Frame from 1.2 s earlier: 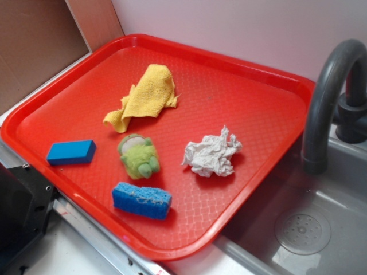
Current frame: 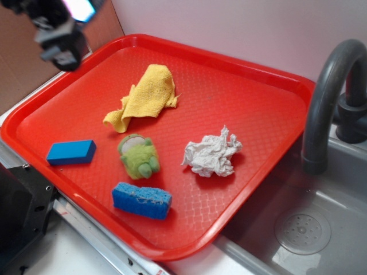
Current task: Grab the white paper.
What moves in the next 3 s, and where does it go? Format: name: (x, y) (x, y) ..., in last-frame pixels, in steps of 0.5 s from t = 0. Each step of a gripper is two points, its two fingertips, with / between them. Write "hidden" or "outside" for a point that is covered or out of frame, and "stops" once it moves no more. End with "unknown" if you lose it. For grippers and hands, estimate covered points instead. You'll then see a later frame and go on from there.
crumpled white paper: (212, 154) (212, 154) (212, 154) (214, 154) (218, 154) (214, 147) (178, 107)
robot's right gripper: (97, 32)/(88, 66) (192, 76)/(164, 108) (227, 110)/(200, 145) (219, 143)/(199, 180) (224, 156)/(204, 193) (215, 159)/(207, 183) (185, 131)/(185, 144)

